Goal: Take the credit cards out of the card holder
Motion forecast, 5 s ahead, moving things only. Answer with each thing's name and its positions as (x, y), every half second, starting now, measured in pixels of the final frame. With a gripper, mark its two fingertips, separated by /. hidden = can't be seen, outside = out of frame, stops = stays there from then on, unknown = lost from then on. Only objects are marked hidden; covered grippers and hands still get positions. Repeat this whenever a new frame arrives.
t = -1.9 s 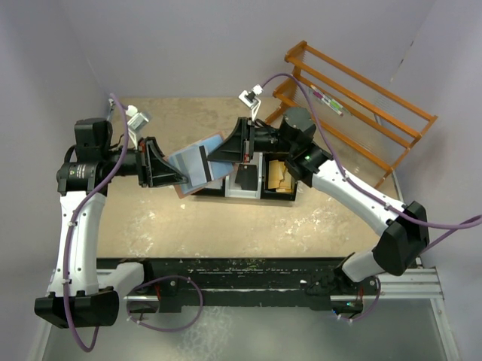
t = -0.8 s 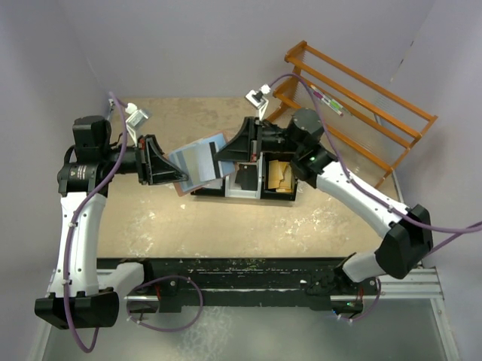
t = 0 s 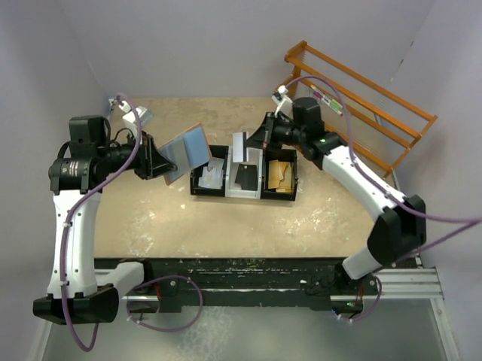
pink card holder with blue sleeves: (185, 154) (193, 159) (195, 158) (196, 158) (196, 161) (197, 166) (198, 171) (199, 176) (202, 176) (205, 176) (207, 175)
silver card with black stripe: (240, 147) (213, 173) (212, 175) (211, 176) (211, 176) hidden hidden hidden hidden hidden hidden
robot's left gripper: (175, 164)/(177, 166) (180, 170)/(182, 172) (182, 169)/(183, 171) (183, 167)/(184, 169) (184, 172)/(184, 174) (184, 176)/(185, 177) (185, 179)/(186, 180) (185, 178)/(185, 180) (185, 174)/(186, 180) (185, 181)/(185, 185) (184, 179)/(185, 181)
robot's right gripper: (244, 144)/(244, 144) (213, 162)/(214, 162) (212, 160)/(213, 160) (211, 149)/(225, 152) (235, 134)/(246, 130) (207, 163)/(214, 151) (201, 174)/(206, 164) (204, 171)/(204, 170) (206, 169)/(207, 169) (211, 170)/(211, 169) (212, 169)/(212, 169)

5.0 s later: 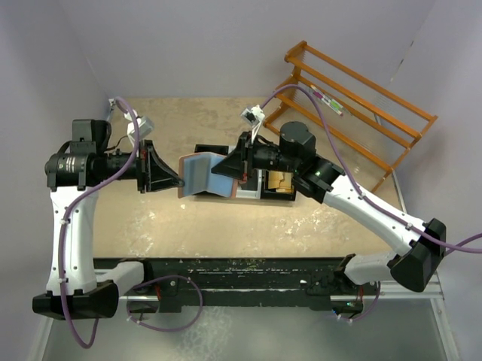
robot's left gripper: (184, 179)/(185, 181) (183, 175)/(185, 181) (185, 179)/(185, 180) (184, 176)/(185, 178) (187, 180)/(187, 182) (180, 170)/(182, 173) (183, 171)/(186, 176) (185, 174)/(186, 175) stops
robot's right gripper: (212, 169)/(212, 169) (212, 170)/(212, 170) (212, 170)/(212, 170) (211, 170)/(211, 170) (206, 173)/(207, 173) (206, 171)/(206, 171) (205, 173)/(205, 172) (209, 174)/(209, 174) (210, 179)/(213, 174) (223, 186)/(224, 181) (224, 191)/(224, 185)

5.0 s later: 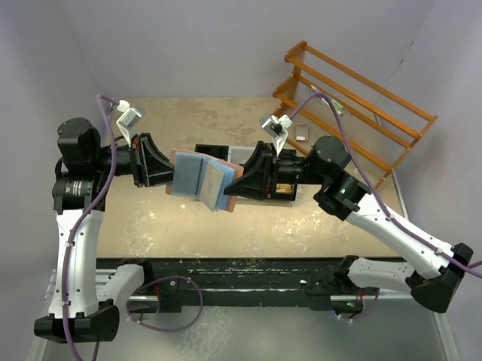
pink card holder with blue sleeves: (204, 180) (204, 178) (204, 178) (213, 168) (218, 163) (215, 165) (213, 168) (210, 168) (207, 165) (203, 161) (191, 159)
gold card with black stripe: (212, 186) (212, 184) (209, 183) (207, 169) (205, 161) (202, 163) (199, 165) (196, 165) (194, 163) (191, 160) (177, 159)
robot's left gripper: (187, 173)/(187, 174) (187, 171)/(186, 173) (187, 171)/(186, 173) (186, 168)/(186, 171) (187, 168)/(188, 178) (188, 165)/(189, 173) (189, 167)/(189, 170) (189, 168)/(189, 173) (189, 171)/(189, 172) (188, 164)/(189, 164) (170, 160)/(171, 161)
robot's right gripper: (224, 190)/(224, 185) (225, 195)/(224, 185) (224, 188)/(224, 184) (225, 170)/(225, 170) (235, 164)/(236, 163) (229, 168)/(229, 167) (226, 174)/(226, 174) (225, 175)/(226, 174) (221, 177)/(221, 177) (240, 158)/(257, 151) (211, 162)/(227, 151)

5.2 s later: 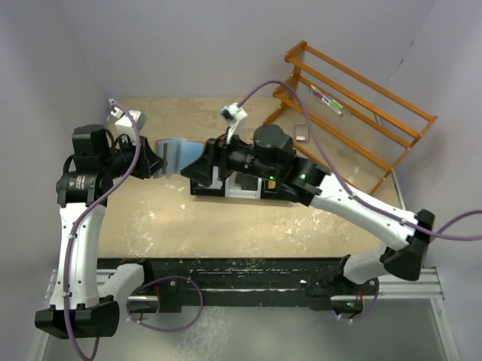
pink card holder with blue sleeves: (185, 158) (185, 159) (195, 160) (199, 162) (201, 161) (201, 158) (200, 156) (199, 157) (200, 161) (202, 165) (202, 166)
gold card with black stripe: (169, 159) (167, 157) (183, 161) (189, 163) (191, 162) (191, 160) (190, 157) (188, 159) (188, 163) (190, 167) (191, 168)
robot's left gripper: (165, 161)/(166, 161) (166, 162)/(167, 162) (180, 165)/(181, 165) (186, 167)/(187, 168) (187, 165)/(187, 165) (187, 162)/(187, 162) (186, 161)/(186, 161) (185, 163)/(185, 164) (185, 168)/(185, 169) (185, 172)/(185, 173) (186, 172)/(185, 173)
robot's right gripper: (181, 171)/(197, 159) (155, 167)/(168, 158) (192, 163)/(202, 159) (193, 170)/(199, 165) (201, 165)/(207, 160) (199, 159)/(205, 155) (196, 158)/(199, 156) (196, 159)/(197, 158) (196, 162)/(196, 162) (199, 168)/(199, 168) (201, 168)/(202, 168)

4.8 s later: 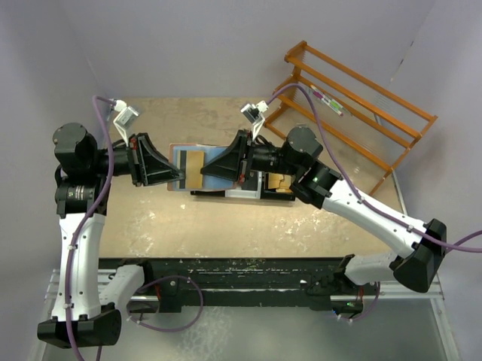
gold card with black stripe: (191, 169) (189, 166) (193, 167) (197, 168) (197, 166) (197, 165) (229, 167) (272, 169) (282, 170) (280, 171) (280, 174)
robot's right gripper: (202, 168)/(202, 168) (199, 168)/(200, 164) (202, 166)/(202, 166) (209, 167)/(209, 167) (205, 167)/(206, 163) (202, 163)/(202, 162) (248, 153)/(248, 153) (281, 166)/(282, 166) (286, 170)/(286, 170) (280, 166)/(287, 167) (258, 140)/(276, 141)

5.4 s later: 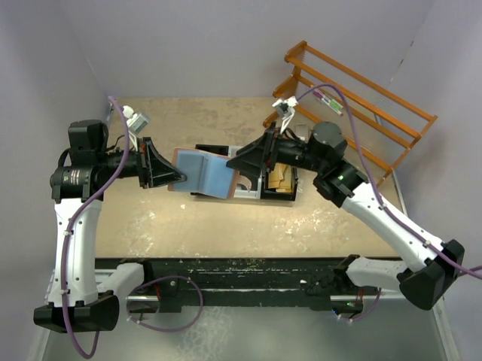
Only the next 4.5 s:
pink card holder with blue sleeves: (204, 173) (203, 174) (207, 171) (210, 172) (211, 173) (209, 172) (206, 172) (201, 172) (196, 172) (194, 172)
robot's left gripper: (186, 174)/(187, 175) (187, 174)/(187, 175) (186, 172)/(187, 177) (187, 177)/(187, 182) (187, 174)/(187, 175) (184, 167)/(187, 172) (184, 166)/(187, 172) (185, 166)/(188, 172) (185, 168)/(185, 168) (177, 164)/(177, 165)
robot's right gripper: (228, 162)/(236, 153) (208, 172)/(212, 166) (210, 167)/(210, 166) (214, 168)/(214, 167) (215, 167)/(215, 167) (213, 168)/(213, 168) (211, 169)/(211, 169) (208, 171)/(209, 171) (201, 176)/(208, 170) (204, 163)/(222, 154)

